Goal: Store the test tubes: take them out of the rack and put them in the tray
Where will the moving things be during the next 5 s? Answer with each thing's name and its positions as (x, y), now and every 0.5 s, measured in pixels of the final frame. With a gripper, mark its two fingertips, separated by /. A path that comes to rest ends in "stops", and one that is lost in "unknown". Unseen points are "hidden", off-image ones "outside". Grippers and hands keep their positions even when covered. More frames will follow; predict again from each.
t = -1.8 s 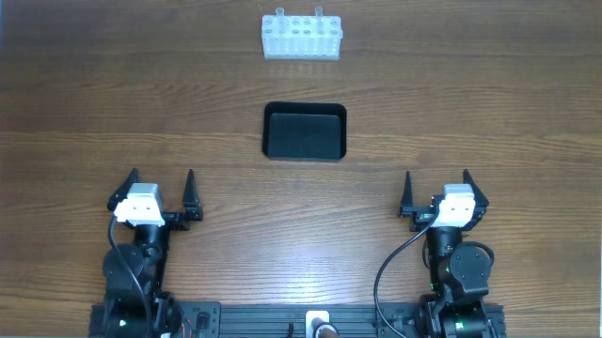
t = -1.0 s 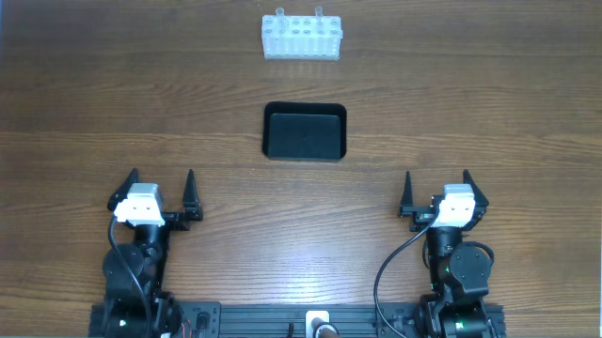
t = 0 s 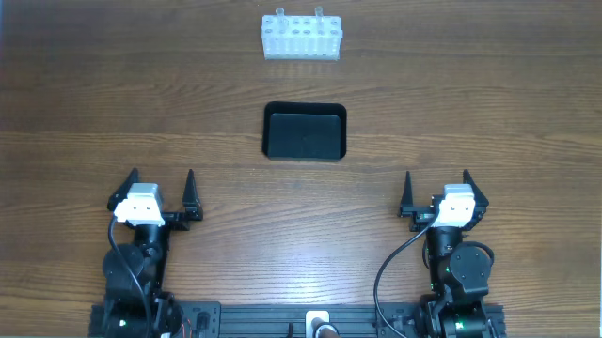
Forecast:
robot's left gripper: (139, 170)/(190, 170) (136, 166)/(188, 167) (144, 102)/(197, 109) (218, 3)/(266, 15) outside/(304, 7) (251, 2)/(297, 9) (256, 12)/(301, 17) (265, 16)/(309, 18) stops

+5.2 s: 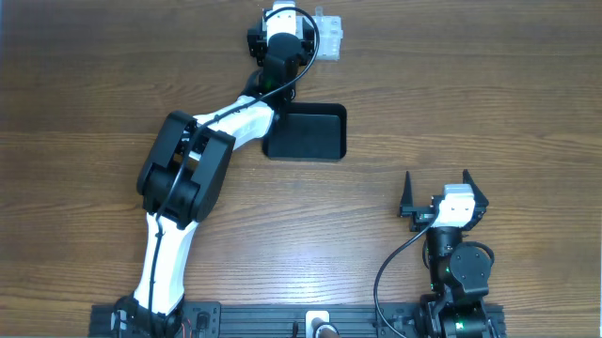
robot's left gripper: (265, 18)/(303, 17) (272, 17)/(296, 17) (278, 17)/(291, 17) (280, 14)/(285, 14) (281, 13)/(286, 12) (281, 12)/(286, 12) outside outside (289, 65)/(295, 65) (280, 82)/(285, 82) (278, 96)/(283, 95)

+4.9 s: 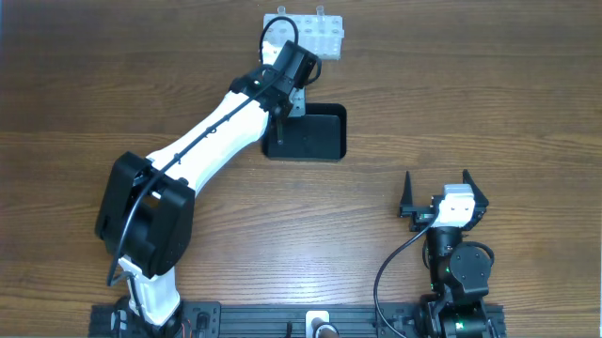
clear test tube: (279, 123) (278, 130) (278, 133) stops
robot's left gripper: (278, 94)/(283, 94) (277, 102)/(282, 102) (276, 102)/(282, 102) (277, 102)/(284, 102) (276, 41)/(294, 39) (258, 12)/(288, 8) (267, 5)/(294, 4) (272, 5)/(298, 5) outside/(298, 0) (284, 5)/(293, 5) (286, 5)/(290, 5)

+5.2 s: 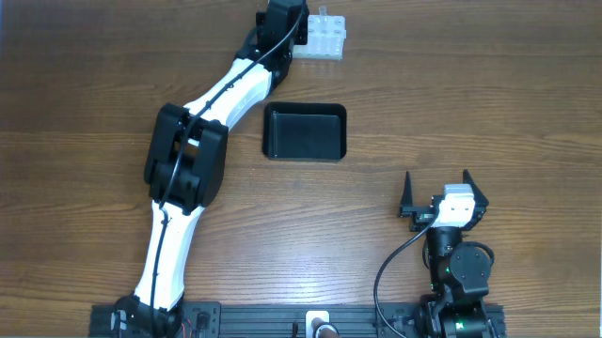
clear test tube: hidden hidden hidden hidden (287, 108) (290, 120) (291, 125) (291, 130) (291, 132) stops
robot's left gripper: (287, 4)/(290, 4) (286, 0)/(290, 0) outside (280, 55)/(284, 55) (284, 88)/(288, 87) (288, 95)/(292, 94) (289, 103)/(293, 103) (290, 107)/(294, 107) (291, 112)/(295, 112) (286, 115)/(298, 114) (282, 106)/(303, 105)

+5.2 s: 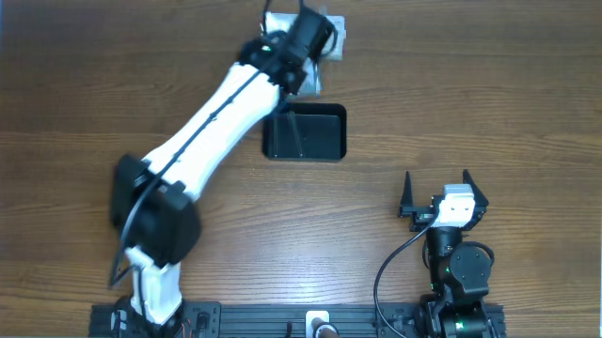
robot's left gripper: (267, 78)/(305, 73) outside (113, 80)/(177, 85) (125, 146)/(185, 152) (140, 161)/(194, 167) (146, 167)/(198, 173) stops

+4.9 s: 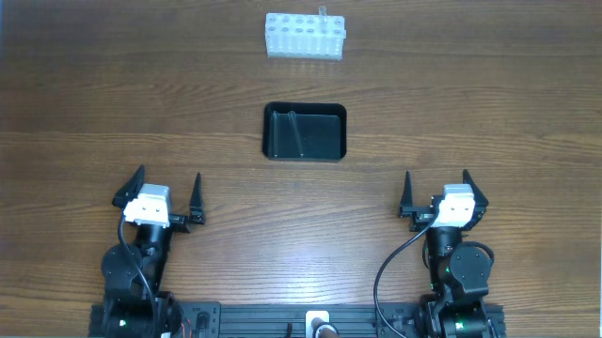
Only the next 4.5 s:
robot's right gripper: (410, 173)/(463, 171) (414, 147)/(470, 147) (374, 67)/(426, 60) (299, 48)/(346, 40) (286, 44)/(331, 41) (296, 34)/(343, 33) (291, 17)/(336, 16) (295, 22)/(338, 22) (299, 25)/(336, 26) (307, 25)/(331, 26)

